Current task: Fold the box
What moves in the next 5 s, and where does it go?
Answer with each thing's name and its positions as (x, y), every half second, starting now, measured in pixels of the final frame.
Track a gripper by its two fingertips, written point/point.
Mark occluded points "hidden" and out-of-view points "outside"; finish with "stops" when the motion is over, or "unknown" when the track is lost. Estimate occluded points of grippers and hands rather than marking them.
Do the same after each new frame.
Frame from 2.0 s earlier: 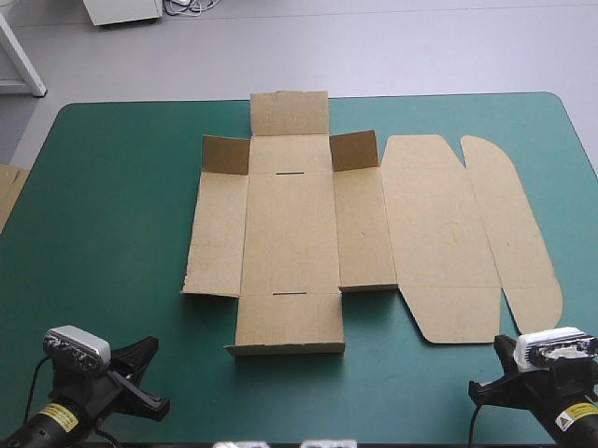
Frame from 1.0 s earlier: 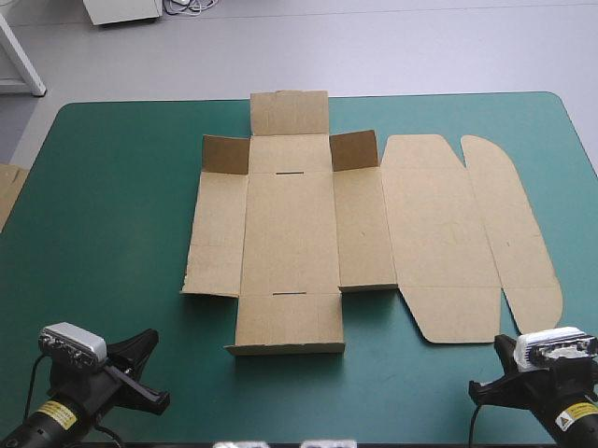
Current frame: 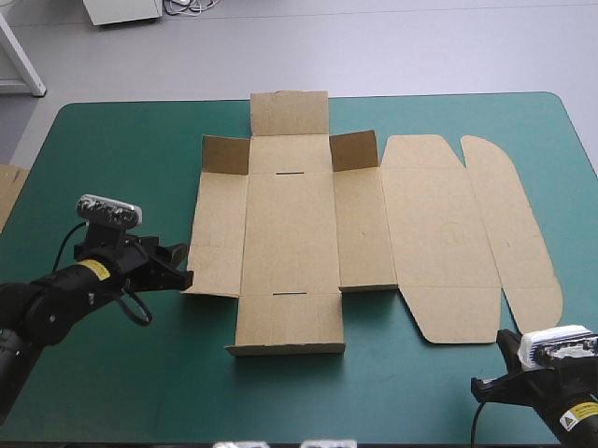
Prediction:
brown cardboard box: (363, 231) (363, 231) (363, 231) (363, 231) (363, 230) (362, 230) (356, 229) (358, 225) (361, 234) (353, 246) (346, 259)
left gripper: (154, 241)/(184, 247) (139, 221)/(156, 231) (172, 241)/(173, 248) (190, 256)/(185, 264) (203, 256)/(196, 270) (226, 255)/(218, 265) (221, 254)/(216, 260) (218, 234)/(214, 238) (228, 216)/(224, 219) (241, 201)/(238, 201) (254, 186)/(251, 182)
right gripper: (500, 331)/(527, 336) (499, 338)/(526, 340) (499, 330)/(525, 332) (502, 283)/(521, 281) (498, 249)/(518, 247) (499, 240)/(518, 238) (498, 240)/(518, 238) (499, 238)/(519, 236) (502, 231)/(523, 230) (507, 222)/(528, 220) (512, 212)/(533, 210)

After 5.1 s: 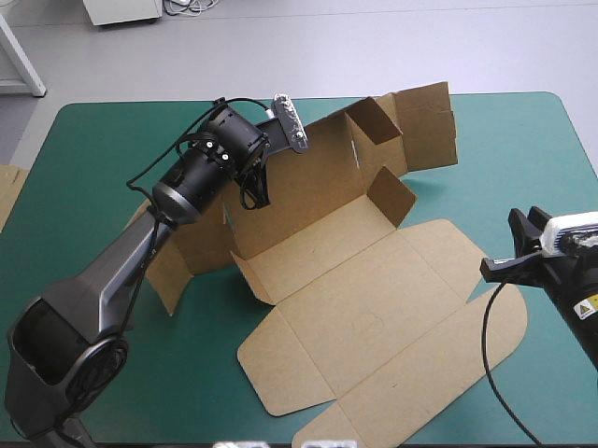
brown cardboard box: (344, 261) (352, 259) (359, 257) (368, 257) (369, 264) (364, 271) stops
left gripper: (257, 183)/(254, 178) (275, 178)/(273, 173) (292, 174)/(292, 167) (303, 173)/(303, 167) (306, 172)/(306, 166) (303, 170)/(303, 163) (304, 170)/(304, 163) (304, 170)/(304, 163) (299, 170)/(299, 163) (302, 174)/(302, 167) (302, 174)/(302, 167)
right gripper: (513, 210)/(534, 208) (525, 213)/(547, 211) (538, 216)/(559, 214) (546, 218)/(568, 216) (565, 202)/(579, 201) (586, 169)/(594, 171) (577, 136)/(588, 138) (546, 125)/(554, 129) (513, 128)/(517, 133) (501, 128)/(504, 132) (490, 132)/(493, 136)

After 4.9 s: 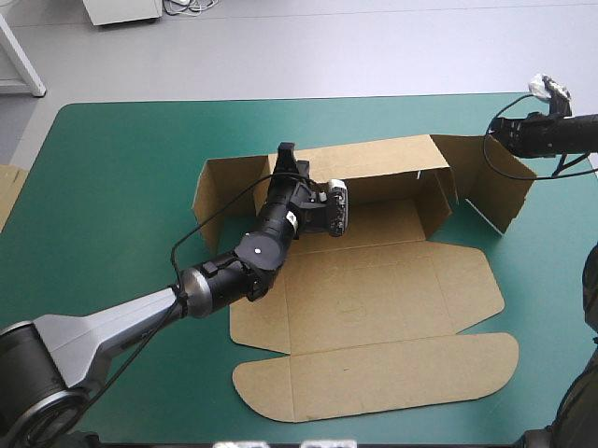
brown cardboard box: (363, 272) (363, 272) (360, 274) (357, 276) (355, 278) stops
left gripper: (302, 174)/(302, 167) (302, 174)/(302, 167) (303, 174)/(303, 167) (303, 174)/(303, 167) (303, 174)/(303, 167) (303, 174)/(303, 167) (303, 174)/(303, 167) (303, 174)/(303, 167) (303, 174)/(303, 167) (304, 176)/(304, 167) (306, 185)/(308, 166)
right gripper: (491, 131)/(493, 135) (488, 135)/(491, 140) (483, 154)/(486, 159) (469, 177)/(471, 183) (442, 196)/(444, 202) (433, 200)/(435, 206) (418, 207)/(420, 213) (417, 203)/(419, 209) (417, 199)/(419, 204) (421, 194)/(423, 199) (421, 193)/(423, 198)

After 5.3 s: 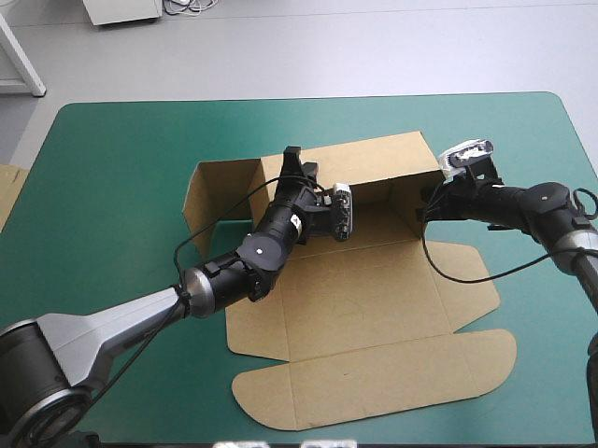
brown cardboard box: (349, 280) (351, 283) (353, 286) (354, 288) (354, 288) (355, 287) (358, 288) (356, 291) (360, 291) stops
left gripper: (308, 190)/(310, 166) (276, 169)/(289, 162) (243, 148)/(267, 159) (208, 128)/(243, 155) (91, 133)/(128, 142) (23, 150)/(60, 146) (65, 183)/(97, 179) (70, 182)/(101, 178) (74, 180)/(104, 177) stops
right gripper: (420, 191)/(423, 197) (419, 192)/(422, 197) (417, 193)/(421, 198) (416, 193)/(420, 198) (417, 193)/(421, 198) (421, 193)/(426, 197) (428, 192)/(433, 196) (426, 194)/(433, 198) (416, 197)/(422, 201) (419, 223)/(426, 228) (420, 226)/(429, 230)

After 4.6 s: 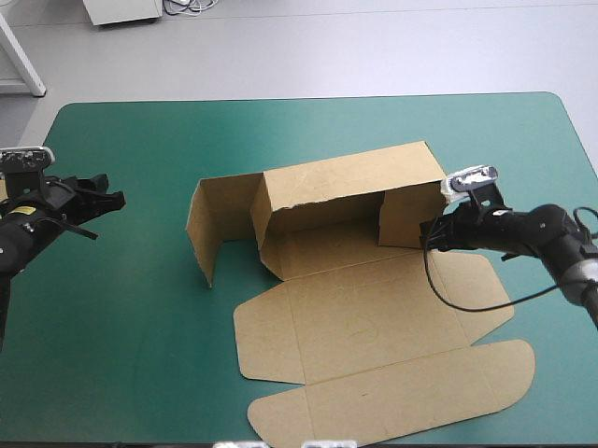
brown cardboard box: (362, 293) (362, 296) (362, 299) (362, 297) (362, 288) (359, 281) (353, 277) (348, 273) stops
left gripper: (75, 180)/(105, 176) (75, 180)/(104, 177) (75, 180)/(102, 177) (76, 181)/(102, 178) (78, 182)/(104, 180) (82, 183)/(106, 182) (86, 184)/(110, 184) (90, 186)/(112, 185) stops
right gripper: (420, 227)/(427, 231) (420, 226)/(429, 229) (421, 225)/(431, 227) (424, 221)/(436, 222) (432, 211)/(444, 212) (426, 198)/(439, 201) (410, 185)/(425, 189) (396, 171)/(413, 178) (388, 157)/(406, 167) (388, 167)/(406, 172) (389, 173)/(404, 174)

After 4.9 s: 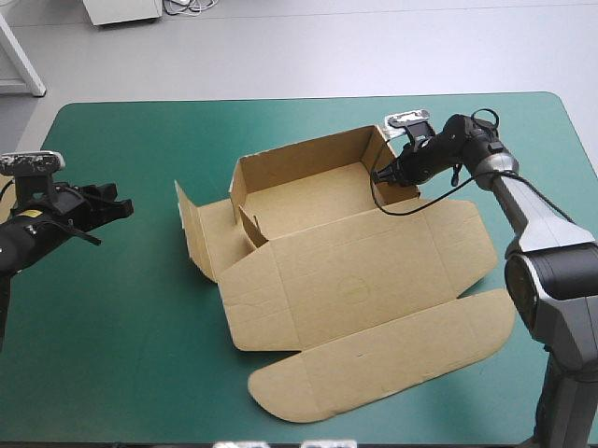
brown cardboard box: (349, 273) (349, 261) (366, 216) (374, 199) (374, 202) (374, 200) (374, 199) (381, 199) (390, 200) (394, 202) (398, 203)
left gripper: (92, 187)/(114, 186) (94, 189)/(116, 187) (94, 189)/(117, 188) (129, 189)/(143, 190) (184, 189)/(186, 194) (217, 185)/(218, 190) (226, 165)/(227, 171) (243, 143)/(244, 149) (260, 123)/(261, 129) (267, 113)/(268, 120) (291, 119)/(292, 127)
right gripper: (389, 175)/(406, 176) (392, 164)/(401, 164) (433, 132)/(441, 132) (455, 116)/(462, 115) (459, 113)/(466, 112) (458, 111)/(466, 111) (458, 112)/(466, 111) (460, 112)/(467, 111) (461, 111)/(469, 110) stops

